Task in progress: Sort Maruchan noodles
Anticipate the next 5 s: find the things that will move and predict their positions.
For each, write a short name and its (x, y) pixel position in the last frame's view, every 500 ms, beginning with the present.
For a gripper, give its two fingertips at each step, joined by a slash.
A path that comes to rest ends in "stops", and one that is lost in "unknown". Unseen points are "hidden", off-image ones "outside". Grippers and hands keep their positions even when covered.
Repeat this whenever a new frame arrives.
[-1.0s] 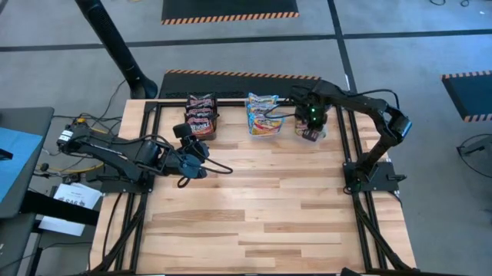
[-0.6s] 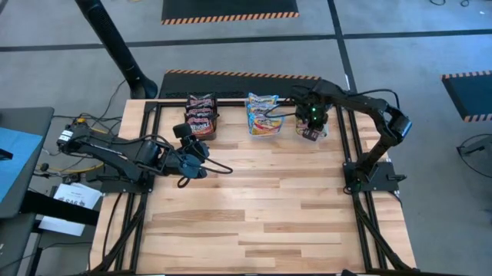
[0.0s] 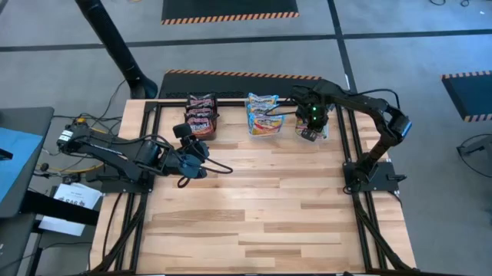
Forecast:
robot's left gripper: (207, 139)/(209, 146) (207, 139)/(210, 146) (208, 137)/(210, 143) (207, 137)/(210, 144) (207, 137)/(209, 143) (195, 147)/(197, 154) (199, 169)/(198, 175) (198, 175)/(196, 182) stops
robot's right gripper: (317, 133)/(318, 130) (315, 135)/(319, 128) (316, 133)/(322, 126) (313, 137)/(319, 131) (312, 134)/(318, 128) (289, 141)/(293, 132) (283, 151)/(281, 139) (288, 160)/(286, 149) (296, 164)/(295, 154) (310, 164)/(307, 154) (311, 166)/(308, 157)

